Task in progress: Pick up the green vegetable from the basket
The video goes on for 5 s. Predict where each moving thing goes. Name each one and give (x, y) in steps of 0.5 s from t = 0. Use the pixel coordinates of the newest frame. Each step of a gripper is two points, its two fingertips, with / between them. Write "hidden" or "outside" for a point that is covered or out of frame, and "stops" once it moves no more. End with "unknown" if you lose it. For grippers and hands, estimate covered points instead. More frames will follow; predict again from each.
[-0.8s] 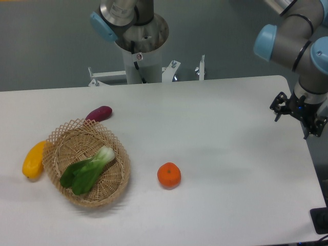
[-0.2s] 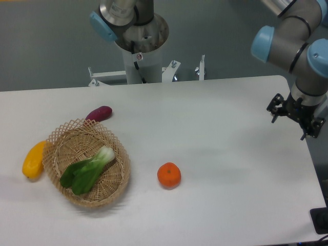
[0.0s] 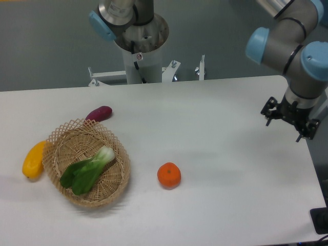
green bok choy: (87, 171) (87, 171) (87, 171) (87, 171) (87, 171) (87, 171) (87, 171) (87, 169) (90, 166) (107, 165) (156, 154)
gripper: (297, 139)/(269, 124) (268, 151)/(240, 138) (218, 166)/(189, 153) (160, 174)/(134, 159) (118, 173)/(96, 155) (102, 169)/(82, 151) (98, 178)/(77, 162) (92, 176)/(80, 168) (85, 172)/(81, 169) (105, 171)/(100, 169) (155, 164)/(150, 162)

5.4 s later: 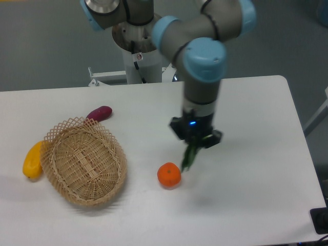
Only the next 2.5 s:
green bok choy: (195, 145) (255, 126) (273, 124) (277, 124) (279, 124) (281, 124)
gripper: (193, 151)/(187, 150) (252, 131)/(247, 129) (273, 129)/(269, 126) (278, 130)/(273, 127) (278, 129)/(275, 128) (279, 128)/(277, 127)

